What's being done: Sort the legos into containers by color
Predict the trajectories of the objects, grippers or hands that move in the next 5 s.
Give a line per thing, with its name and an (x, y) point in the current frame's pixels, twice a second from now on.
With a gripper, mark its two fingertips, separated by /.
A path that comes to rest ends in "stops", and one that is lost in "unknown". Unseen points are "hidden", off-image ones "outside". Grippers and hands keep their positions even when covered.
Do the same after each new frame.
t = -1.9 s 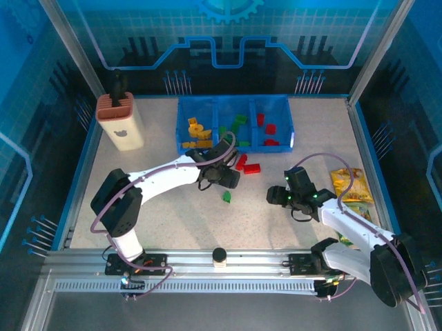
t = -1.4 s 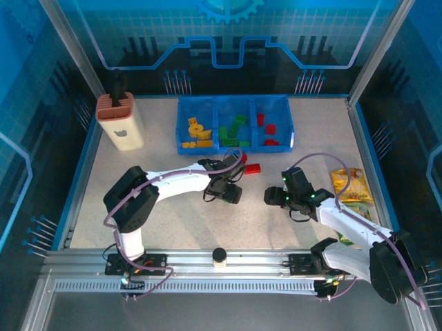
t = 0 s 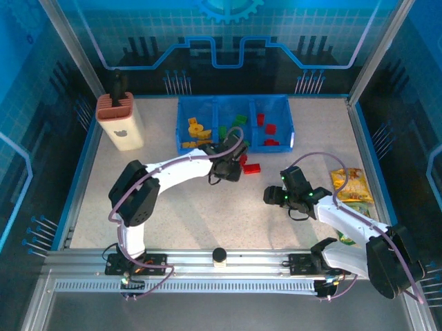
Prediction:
robot's left gripper: (227, 173)/(234, 175) (227, 146)/(234, 147) (230, 132)/(236, 133) (230, 128)/(238, 129) (224, 126)/(242, 128) (207, 143)/(225, 145) (185, 179)/(203, 181) (174, 187)/(192, 188) (174, 188)/(192, 190) (176, 189)/(194, 190) (178, 192)/(196, 193)
robot's right gripper: (268, 196)/(283, 198) (268, 196)/(283, 199) (268, 196)/(283, 199) (268, 196)/(283, 199) (268, 195)/(284, 197) (261, 185)/(280, 186) (247, 175)/(267, 173) (243, 173)/(262, 170) (248, 176)/(262, 174) (259, 165)/(274, 164) (272, 134)/(286, 135)

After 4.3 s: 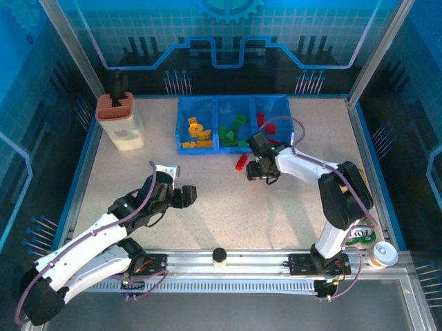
long red lego brick: (242, 162) (242, 162) (242, 162) (242, 162) (242, 162) (242, 162) (242, 162) (242, 162) (241, 163) (248, 174) (267, 157)
robot's left gripper: (176, 188)/(193, 190) (178, 191)/(196, 192) (179, 192)/(196, 194) (179, 192)/(196, 194) (179, 192)/(196, 194) (179, 194)/(195, 195) (179, 194)/(196, 196) stops
robot's right gripper: (253, 175)/(267, 173) (269, 143)/(283, 143) (268, 133)/(282, 133) (265, 130)/(281, 131) (263, 131)/(281, 132) (247, 154)/(264, 153) (239, 162)/(255, 162) (234, 163)/(249, 162) (236, 164)/(245, 164) (245, 173)/(250, 173) (266, 158)/(270, 158)

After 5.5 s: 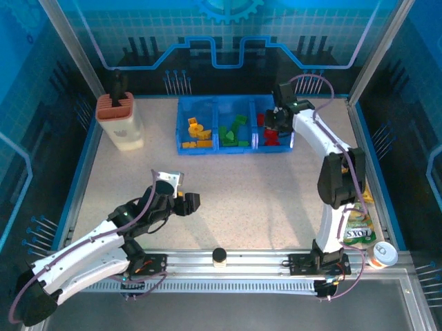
long red lego brick: (269, 128) (265, 130) (262, 132) (259, 133) stops
robot's left gripper: (182, 194)/(198, 196) (182, 194)/(197, 197) (180, 195)/(196, 198) (177, 193)/(195, 195) (170, 178)/(194, 182) (149, 170)/(177, 170) (118, 177)/(146, 168) (121, 179)/(150, 173) (129, 184)/(157, 182) (127, 183)/(155, 180) (130, 179)/(157, 176)
robot's right gripper: (269, 126)/(274, 127) (264, 129)/(268, 130) (260, 129)/(273, 133) (262, 125)/(278, 128) (265, 127)/(291, 126) (282, 145)/(309, 143) (301, 163)/(330, 163) (305, 176)/(333, 178) (300, 182)/(327, 183) (297, 180)/(323, 179) (296, 173)/(322, 173)

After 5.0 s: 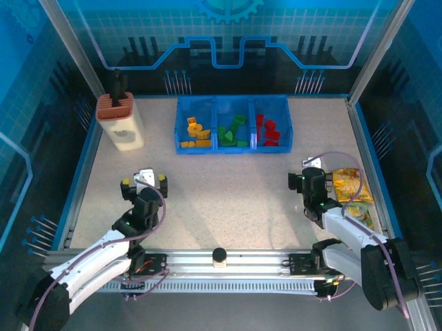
robot's left gripper: (130, 179)/(157, 176) (131, 173)/(157, 170) (132, 168)/(158, 165) (138, 164)/(163, 161) (151, 157)/(176, 161) (151, 155)/(176, 159) (138, 153)/(162, 152) (139, 152)/(163, 151) (137, 158)/(160, 155) (142, 152)/(165, 151) (142, 153)/(165, 152)
robot's right gripper: (297, 173)/(322, 173) (296, 163)/(322, 164) (297, 161)/(323, 163) (295, 159)/(321, 160) (282, 163)/(306, 158) (285, 154)/(309, 151) (286, 155)/(310, 153) (291, 153)/(315, 152) (286, 155)/(309, 152) (284, 154)/(307, 151) (291, 153)/(315, 152)

